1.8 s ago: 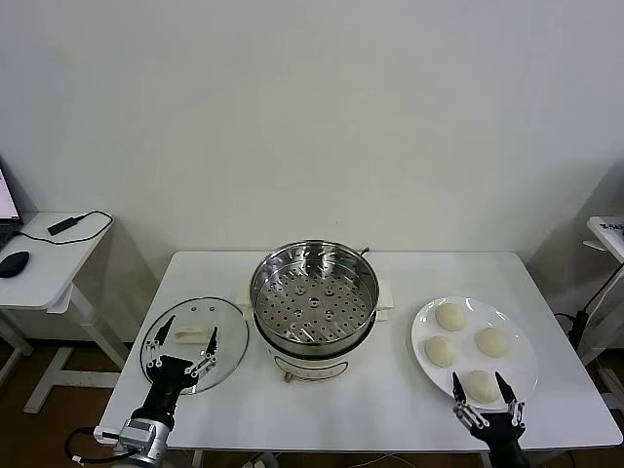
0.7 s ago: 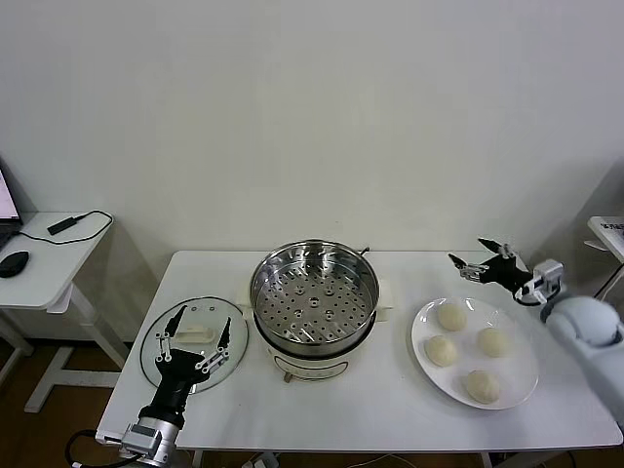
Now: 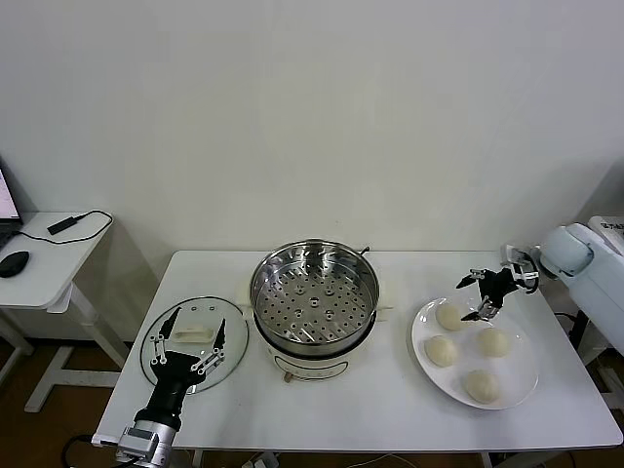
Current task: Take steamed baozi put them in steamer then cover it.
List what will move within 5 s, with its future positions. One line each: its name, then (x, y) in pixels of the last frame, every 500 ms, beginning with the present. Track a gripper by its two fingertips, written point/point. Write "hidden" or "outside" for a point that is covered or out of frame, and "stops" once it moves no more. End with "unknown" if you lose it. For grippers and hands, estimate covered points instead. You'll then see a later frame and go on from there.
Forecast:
white baozi: (450, 316) (450, 316) (450, 316) (450, 315) (448, 292) (405, 246) (349, 242) (320, 258) (313, 268) (311, 275) (311, 275)
robot's left gripper: (179, 309)/(225, 321) (177, 312)/(223, 323) (177, 314)/(223, 325) (176, 313)/(222, 324) (175, 308)/(222, 319) (179, 305)/(226, 317) (176, 303)/(224, 315) (173, 303)/(221, 314) (169, 303)/(218, 314) stops
robot's right gripper: (460, 286)/(465, 319) (456, 293)/(465, 323) (450, 296)/(460, 324) (449, 300)/(458, 325) (445, 277)/(458, 300) (393, 227)/(415, 246) (331, 237)/(357, 247) (305, 255)/(331, 262) (299, 265)/(326, 272) (296, 261)/(331, 270) (372, 233)/(402, 258)

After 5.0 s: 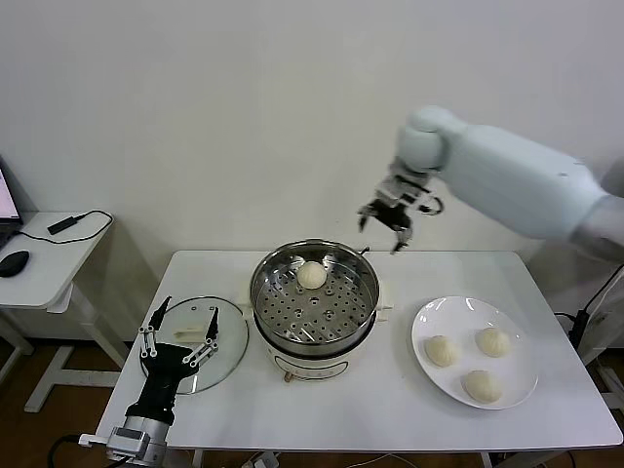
white baozi: (441, 351) (441, 351) (441, 351) (441, 351) (439, 348) (432, 300) (391, 290) (342, 294) (293, 298) (281, 301) (281, 301)
robot's left gripper: (169, 299)/(218, 310) (170, 300)/(219, 310) (168, 299)/(217, 310) (166, 300)/(215, 310) (162, 298)/(212, 308) (165, 291)/(216, 302) stops
robot's right gripper: (372, 233)/(402, 258) (430, 298)/(451, 330) (436, 327)/(453, 361) (436, 331)/(450, 365) (437, 334)/(447, 360) (431, 285)/(444, 310) (353, 251)/(370, 275) (300, 274)/(315, 298) (280, 285)/(292, 308) (275, 284)/(288, 313) (288, 267)/(305, 301)

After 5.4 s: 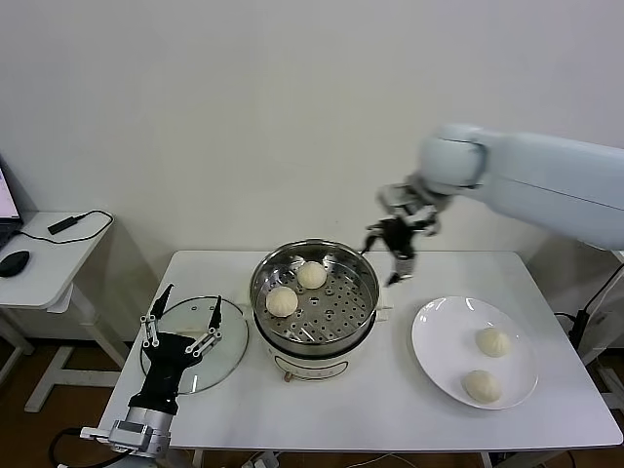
white baozi: (482, 386) (482, 386) (482, 386) (482, 386) (481, 386) (457, 344) (416, 279) (344, 279) (323, 315) (324, 327) (322, 328)
robot's right gripper: (375, 252)/(396, 287) (464, 313)/(487, 350) (478, 352)/(500, 390) (476, 362)/(497, 400) (478, 368)/(493, 399) (470, 350)/(484, 377) (404, 258)/(425, 281) (330, 274)/(359, 283) (310, 313)/(341, 313) (310, 332)/(345, 329) (309, 303)/(348, 303)

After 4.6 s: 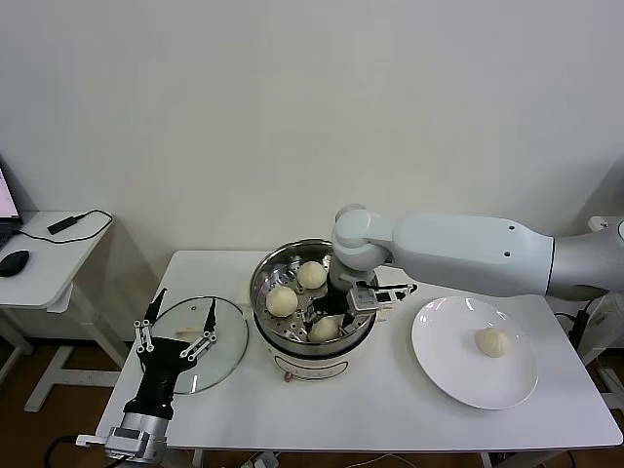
white baozi: (492, 341) (492, 341) (492, 341) (492, 341) (492, 341) (491, 341) (479, 319) (445, 300) (399, 290) (354, 281) (351, 290)
robot's right gripper: (308, 331)/(346, 327) (317, 288)/(356, 292) (424, 251)/(448, 282) (484, 299)/(500, 333) (490, 318)/(501, 352) (487, 321)/(495, 352) (480, 312)/(487, 336) (419, 257)/(430, 281) (355, 252)/(368, 276) (347, 269)/(359, 291) (345, 280)/(357, 303)

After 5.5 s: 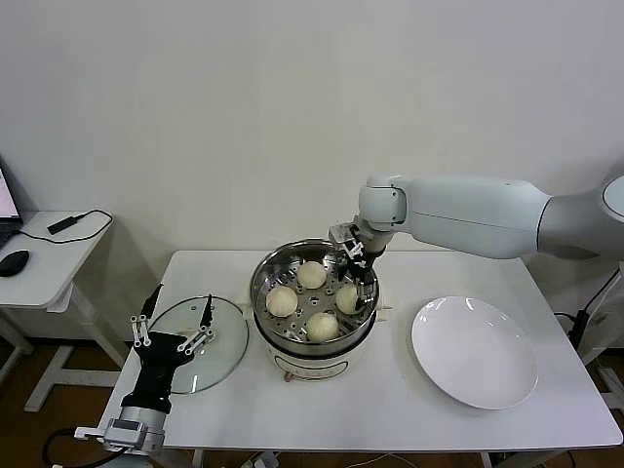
glass lid with cream handle: (194, 345) (194, 345) (194, 345) (194, 345) (194, 345) (194, 345) (194, 345) (194, 345) (189, 344) (171, 311) (201, 280)
robot's left gripper: (160, 287)/(211, 297) (164, 284)/(214, 296) (174, 283)/(218, 301) (180, 298)/(208, 321) (188, 317)/(194, 341) (188, 314)/(190, 337) (191, 305)/(193, 328) (194, 307)/(195, 324) (193, 315)/(193, 319) (167, 290)/(169, 293) (178, 236)/(181, 240)
robot's right gripper: (341, 277)/(357, 308) (309, 242)/(322, 279) (339, 136)/(313, 173) (459, 172)/(416, 186) (506, 244)/(463, 248) (516, 273)/(473, 274) (525, 281)/(481, 280) (531, 276)/(486, 275) (533, 272)/(487, 271) (531, 270)/(485, 269) (525, 268)/(480, 268)

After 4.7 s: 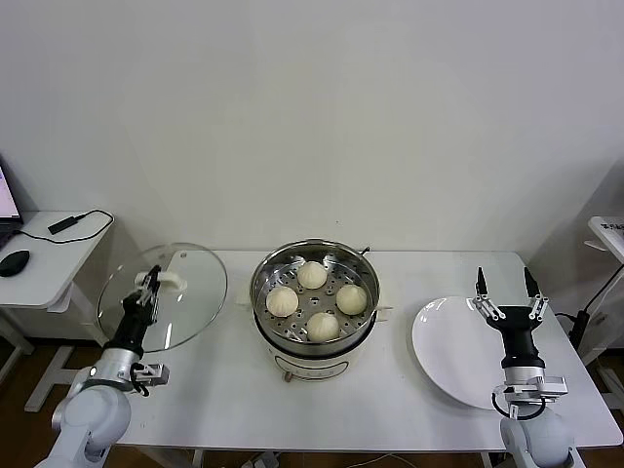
glass lid with cream handle: (163, 297) (226, 268) (291, 275) (302, 279) (313, 284) (316, 287) stops
robot's left gripper: (158, 267)/(160, 271) (212, 231)/(214, 235) (283, 236)/(285, 241) (301, 241)/(302, 246) (310, 248)/(311, 253) (317, 251)/(317, 256) (318, 256)/(318, 260) (317, 256)/(317, 260) (315, 254)/(315, 258) (314, 256)/(314, 261) (313, 254)/(313, 269)
robot's right gripper: (529, 268)/(483, 267) (524, 269)/(479, 269) (525, 273)/(481, 272) (522, 278)/(479, 275) (525, 280)/(481, 278) (528, 281)/(484, 278) (528, 280)/(484, 276) (526, 280)/(482, 276) stops

